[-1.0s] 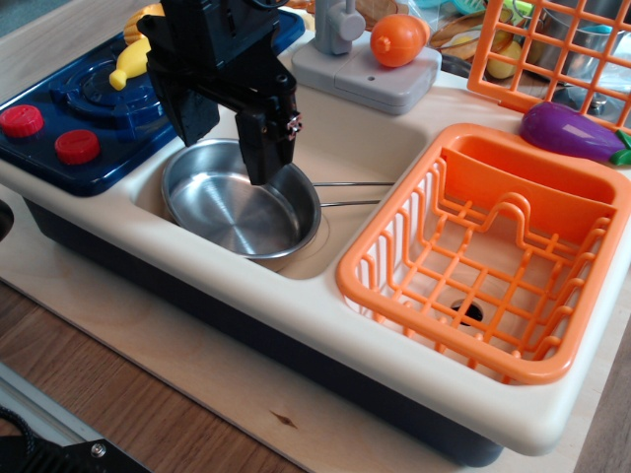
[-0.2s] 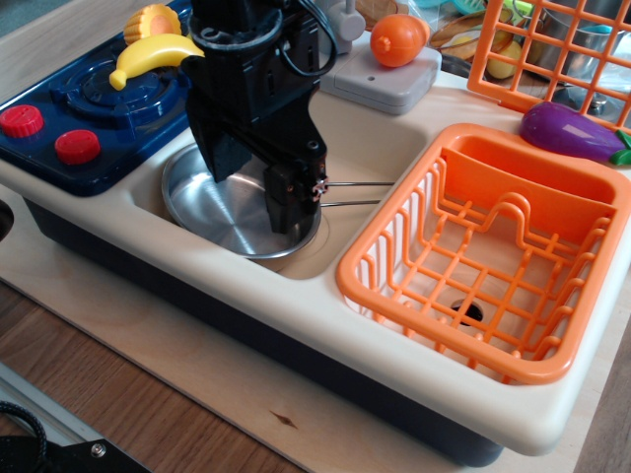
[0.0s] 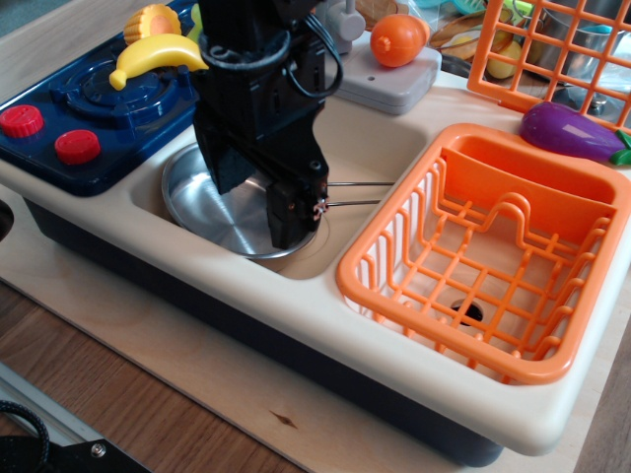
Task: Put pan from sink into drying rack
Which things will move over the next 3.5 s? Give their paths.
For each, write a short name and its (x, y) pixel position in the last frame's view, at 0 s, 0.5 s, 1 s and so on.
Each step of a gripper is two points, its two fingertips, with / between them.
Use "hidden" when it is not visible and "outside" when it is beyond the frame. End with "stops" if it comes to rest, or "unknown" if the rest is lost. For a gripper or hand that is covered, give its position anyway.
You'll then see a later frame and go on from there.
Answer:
silver metal pan: (246, 200) (246, 200) (245, 201) (241, 185) (259, 156) (333, 157) (406, 159) (475, 206)
black robot gripper: (227, 191)/(283, 246) (233, 226)/(284, 278) (251, 256)/(272, 281) (262, 231)/(276, 246) (292, 191)/(306, 205) (383, 194)/(400, 209) (473, 198)/(494, 213) (542, 245)/(565, 260)

